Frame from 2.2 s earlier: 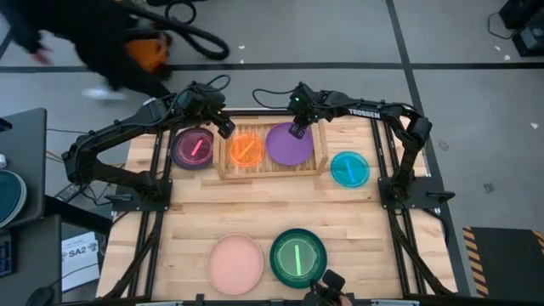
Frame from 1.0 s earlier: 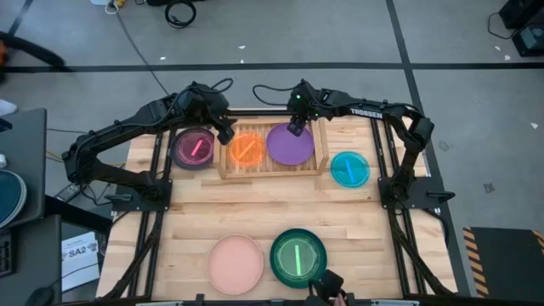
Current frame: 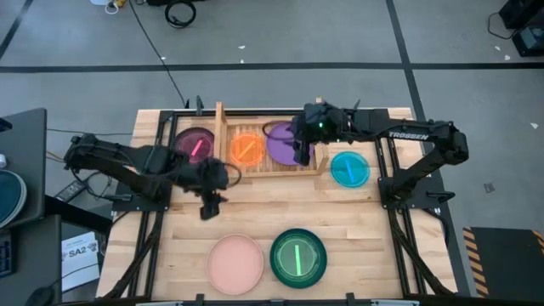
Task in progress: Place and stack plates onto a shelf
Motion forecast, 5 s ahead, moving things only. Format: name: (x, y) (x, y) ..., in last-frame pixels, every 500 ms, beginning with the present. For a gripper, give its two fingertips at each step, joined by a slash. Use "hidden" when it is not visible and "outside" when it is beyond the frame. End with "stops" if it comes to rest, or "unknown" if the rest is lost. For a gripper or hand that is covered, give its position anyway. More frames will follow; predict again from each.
pale pink plate: (236, 264) (236, 264) (236, 264) (236, 265) (234, 268) (235, 268) (244, 241) (254, 215) (266, 192) (275, 181) (280, 175)
robot's left gripper: (225, 191)/(226, 202) (214, 223)/(218, 233) (210, 240)/(215, 250) (207, 244)/(212, 253) (213, 251)/(217, 257) (216, 251)/(217, 253) (220, 232)/(220, 233) (231, 199)/(232, 200) (243, 180)/(244, 180) (255, 166)/(256, 167) (257, 166)/(258, 166)
robot's right gripper: (283, 144)/(286, 131) (280, 169)/(280, 156) (280, 173)/(280, 159) (280, 173)/(280, 159) (280, 173)/(280, 159) (279, 174)/(280, 160) (279, 177)/(280, 165) (278, 176)/(280, 164) (281, 169)/(285, 157) (287, 164)/(291, 153) (288, 158)/(291, 154)

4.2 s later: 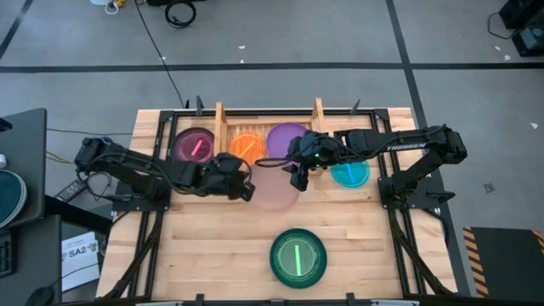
pale pink plate: (272, 184) (277, 178) (282, 172) (285, 161) (287, 142) (288, 132) (289, 136) (289, 137) (290, 139) (289, 144) (289, 144)
robot's left gripper: (248, 173)/(249, 174) (257, 166)/(258, 167) (257, 166)/(258, 167) (255, 163)/(260, 168) stops
robot's right gripper: (283, 169)/(287, 158) (287, 163)/(292, 152) (289, 156)/(290, 154) (290, 147)/(291, 145) (297, 120)/(298, 118) (290, 119)/(291, 117) (292, 121)/(293, 119) (292, 121)/(293, 119) (293, 122)/(295, 118) stops

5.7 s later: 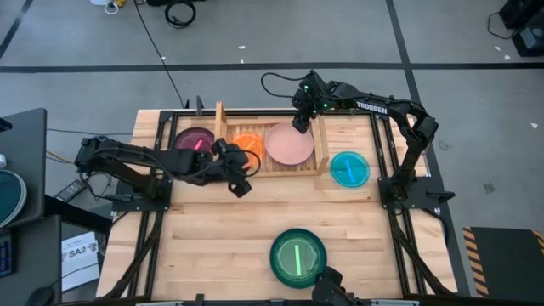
robot's left gripper: (245, 158)/(250, 167) (213, 132)/(218, 140) (191, 121)/(196, 127) (184, 121)/(191, 125) (189, 126)/(195, 130) (192, 127)/(198, 131) (193, 128)/(198, 131) (186, 148)/(193, 150) (178, 158)/(185, 158) (180, 162)/(187, 161) (180, 162)/(187, 160)
robot's right gripper: (292, 123)/(297, 114) (292, 123)/(297, 114) (291, 123)/(296, 113) (284, 150)/(285, 137) (282, 176)/(280, 162) (282, 181)/(280, 167) stops

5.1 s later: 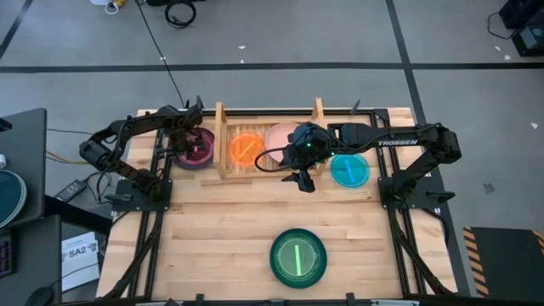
pale pink plate: (289, 144) (289, 144) (289, 144) (289, 144) (289, 144) (289, 144) (293, 143) (299, 143) stops
wooden shelf: (270, 145) (270, 145) (270, 145) (270, 145) (270, 145) (270, 145) (275, 146) (281, 146) stops
translucent orange plate: (246, 150) (246, 150) (246, 150) (246, 150) (246, 150) (246, 150) (250, 151) (258, 153) stops
robot's left gripper: (180, 162)/(187, 160) (181, 161)/(188, 159) (180, 166)/(187, 164) (182, 167)/(189, 165) (181, 165)/(188, 163) (181, 166)/(188, 167) (182, 156)/(188, 160) (187, 156)/(190, 163) (190, 161)/(192, 168) (192, 156)/(193, 163) (194, 156)/(196, 162)

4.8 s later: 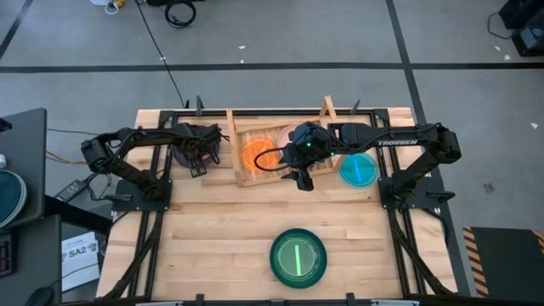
translucent magenta plate: (194, 145) (194, 144) (193, 142) (193, 140) (192, 139) (189, 137) (188, 123) (221, 98) (264, 114) (275, 140) (268, 143)
robot's left gripper: (193, 155)/(195, 162) (196, 154)/(198, 161) (196, 154)/(198, 161) (195, 154)/(197, 160) (196, 157)/(196, 157) (195, 153)/(195, 153) (193, 137)/(193, 137) (219, 109)/(219, 109) (260, 133)/(260, 133) (268, 161)/(268, 161) (254, 156)/(254, 156)
robot's right gripper: (282, 179)/(280, 164) (282, 179)/(280, 164) (282, 179)/(280, 164) (282, 179)/(280, 164) (289, 171)/(288, 156) (306, 158)/(306, 143) (315, 150)/(318, 135) (322, 146)/(326, 131) (334, 139)/(340, 126) stops

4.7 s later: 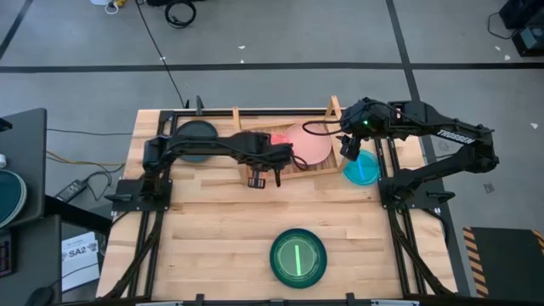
translucent magenta plate: (272, 145) (265, 141) (262, 139) (264, 142) stops
robot's left gripper: (263, 162)/(263, 162) (251, 152)/(251, 152) (246, 148)/(246, 149) (258, 158)/(258, 159) (257, 158)/(257, 158) (257, 158)/(256, 159) (257, 155)/(256, 163) (258, 152)/(257, 163) (260, 152)/(259, 163) (264, 154)/(263, 165) (264, 155)/(264, 165)
robot's right gripper: (337, 138)/(343, 124) (338, 139)/(344, 125) (338, 138)/(344, 125) (338, 138)/(344, 125) (337, 138)/(343, 125) (337, 138)/(343, 125) (338, 139)/(344, 125) (338, 139)/(344, 125) (338, 140)/(343, 126) (330, 163)/(334, 148) (319, 213)/(320, 199)

